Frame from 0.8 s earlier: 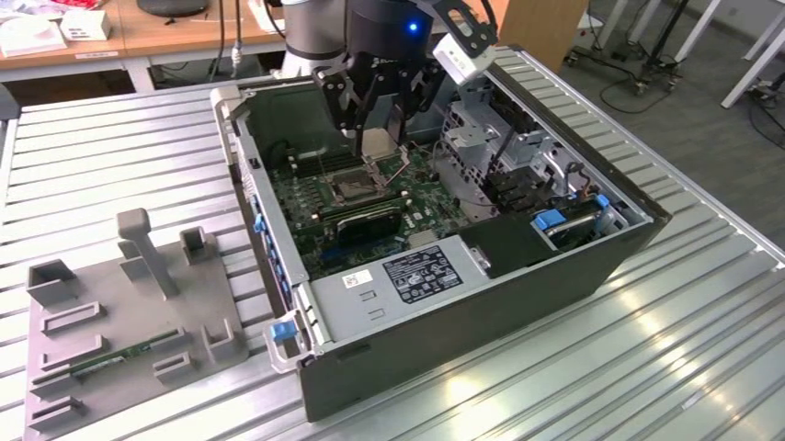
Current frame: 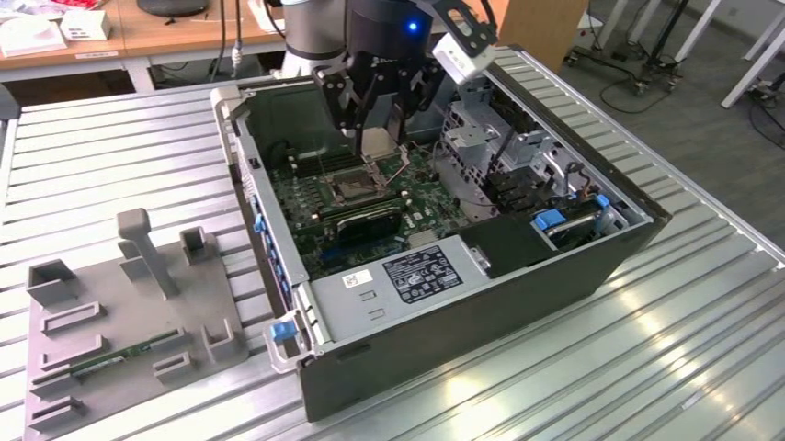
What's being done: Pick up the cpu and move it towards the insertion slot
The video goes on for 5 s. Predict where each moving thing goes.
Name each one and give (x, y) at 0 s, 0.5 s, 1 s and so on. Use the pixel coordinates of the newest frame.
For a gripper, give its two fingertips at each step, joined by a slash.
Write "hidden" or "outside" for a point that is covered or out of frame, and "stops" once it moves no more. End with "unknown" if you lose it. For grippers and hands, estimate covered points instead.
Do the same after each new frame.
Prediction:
silver square CPU: (378, 145) (377, 144) (376, 142) (375, 142) (374, 141) (374, 141) (373, 140) (373, 138) (373, 136) (371, 134) (367, 132)
gripper: (433, 198)/(402, 208) (432, 197)/(401, 207) (431, 196)/(400, 206) (430, 195)/(399, 204) (430, 194)/(399, 204) (429, 194)/(399, 204) (429, 194)/(399, 203) (428, 192)/(398, 201) (428, 188)/(398, 197) (425, 185)/(395, 194) (421, 183)/(391, 192)

